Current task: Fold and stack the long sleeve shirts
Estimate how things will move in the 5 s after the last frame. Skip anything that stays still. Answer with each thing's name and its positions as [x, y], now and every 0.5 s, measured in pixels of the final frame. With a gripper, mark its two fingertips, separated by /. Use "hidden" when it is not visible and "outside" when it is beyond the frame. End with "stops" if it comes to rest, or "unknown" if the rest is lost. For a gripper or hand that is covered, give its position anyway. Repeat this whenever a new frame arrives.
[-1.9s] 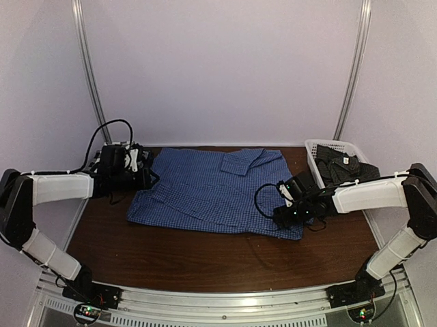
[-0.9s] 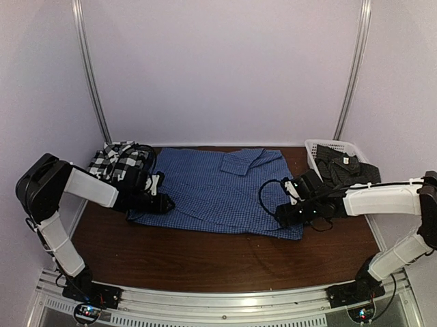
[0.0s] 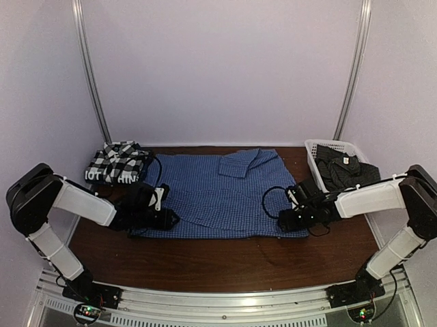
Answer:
blue checked long sleeve shirt: [221, 196] [222, 210] [223, 212] [223, 216] [223, 221] [223, 224] [223, 224] [223, 224] [223, 224] [224, 222] [226, 220]
robot's left gripper: [170, 219]/[179, 220] [166, 235]/[175, 236] [159, 221]/[174, 223] [159, 210]/[172, 210] [159, 217]/[172, 218] [157, 215]/[174, 217] [154, 189]/[172, 189] [153, 191]/[172, 191] [145, 189]/[166, 187] [145, 173]/[164, 168] [157, 162]/[173, 168]
robot's right gripper: [279, 225]/[295, 223] [289, 240]/[306, 239] [280, 213]/[298, 212] [277, 209]/[293, 207] [283, 218]/[299, 217] [280, 213]/[297, 212] [246, 188]/[260, 190] [241, 195]/[248, 196] [243, 193]/[243, 193] [265, 150]/[265, 150] [291, 145]/[291, 145]

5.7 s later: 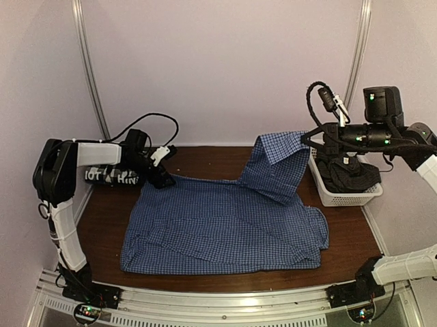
blue checked long sleeve shirt: [228, 217] [228, 217] [229, 217] [229, 216] [230, 216] [230, 215] [233, 213] [236, 216] [237, 221] [237, 225] [236, 227]
robot's left gripper: [165, 171]/[175, 184] [164, 177]/[172, 188] [164, 171]/[172, 183] [168, 163]/[173, 175] [168, 172]/[172, 183] [171, 176]/[172, 177] [171, 184]/[171, 185] [169, 195]/[170, 197] [161, 202]/[162, 204] [156, 216]/[157, 218] [157, 218]/[160, 223]
robot's right gripper: [302, 139]/[302, 139] [305, 137]/[305, 137] [309, 138]/[309, 138] [312, 136]/[312, 136] [315, 134]/[315, 134] [317, 133]/[317, 133] [328, 122]/[328, 122] [345, 134]/[345, 134] [349, 151]/[349, 151] [348, 160]/[348, 160] [347, 160]/[347, 160]

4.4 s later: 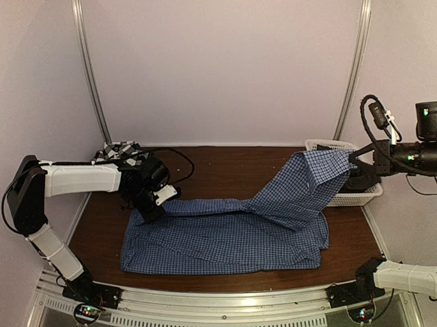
blue checked long sleeve shirt: [237, 225] [236, 226] [234, 229] [229, 232] stops
robot's left gripper: [156, 216]/[157, 218] [157, 218]/[159, 221] [158, 217]/[164, 226] [165, 204]/[173, 215] [207, 165]/[223, 189] [246, 173]/[253, 206] [240, 176]/[240, 209] [253, 179]/[253, 195] [253, 188]/[253, 188] [248, 186]/[248, 187] [256, 184]/[256, 185]
robot's right gripper: [349, 157]/[349, 157] [347, 160]/[347, 160] [337, 163]/[337, 163] [311, 164]/[311, 164] [284, 161]/[284, 161] [262, 166]/[262, 166] [261, 169]/[261, 169] [261, 169]/[261, 169] [262, 170]/[262, 170] [277, 159]/[285, 162] [300, 143]/[311, 147]

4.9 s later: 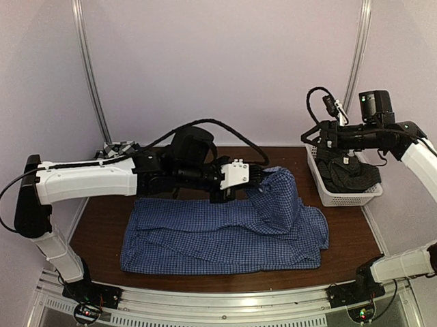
robot's left gripper: [253, 185]/[253, 186] [266, 166]/[266, 167] [245, 160]/[245, 160] [227, 165]/[227, 165] [203, 192]/[203, 192] [208, 178]/[208, 178] [226, 182]/[226, 182] [231, 159]/[231, 159] [202, 179]/[203, 179] [180, 195]/[182, 195] [162, 221]/[170, 222]
robot's right gripper: [302, 138]/[313, 142] [301, 152]/[312, 156] [297, 158]/[308, 163] [296, 161]/[307, 165] [294, 165]/[305, 170] [294, 166]/[304, 170] [294, 166]/[304, 170] [294, 166]/[304, 170] [293, 166]/[304, 170] [293, 168]/[303, 173] [290, 172]/[300, 177]

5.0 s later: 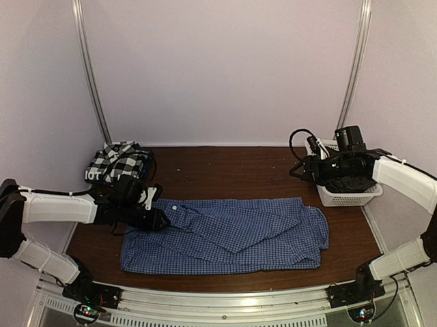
blue checked long sleeve shirt: [223, 236] [223, 236] [223, 236] [223, 236] [223, 236] [223, 236] [223, 236] [223, 236] [223, 236] [222, 235] [216, 226]
robot's left gripper: [162, 222]/[170, 223] [165, 221]/[177, 222] [167, 222]/[177, 219] [170, 219]/[176, 217] [170, 210]/[171, 210] [163, 212]/[163, 212] [157, 218]/[161, 218] [155, 205]/[163, 203] [177, 206]/[184, 206] [175, 215]/[183, 216] [170, 218]/[179, 219]
robot's right gripper: [290, 173]/[300, 177] [288, 175]/[299, 180] [288, 176]/[298, 180] [287, 177]/[298, 181] [287, 178]/[297, 182] [285, 181]/[296, 185] [285, 184]/[296, 188] [279, 194]/[291, 197] [264, 211]/[277, 213] [265, 218]/[278, 219] [248, 191]/[262, 189]

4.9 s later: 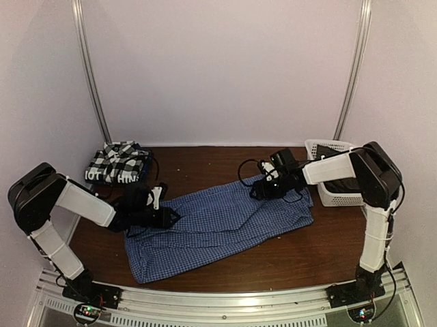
blue checked long sleeve shirt: [215, 226] [219, 227] [221, 227] [221, 227] [227, 221] [242, 215] [246, 215] stops
robot's left gripper: [171, 217]/[179, 217] [186, 227]/[196, 232] [191, 220]/[202, 227] [195, 213]/[207, 219] [197, 225]/[207, 231] [222, 225]/[232, 231] [213, 215]/[229, 226] [175, 197]/[200, 209] [159, 189]/[182, 198] [183, 232]/[197, 253] [198, 248]/[207, 272]
robot's right gripper: [252, 195]/[265, 194] [240, 178]/[255, 175] [254, 171]/[273, 167] [257, 198]/[274, 196] [252, 188]/[270, 186] [252, 178]/[269, 173] [264, 178]/[284, 171] [276, 190]/[300, 180] [301, 191]/[325, 190] [279, 227]/[301, 220] [267, 268]/[288, 252]

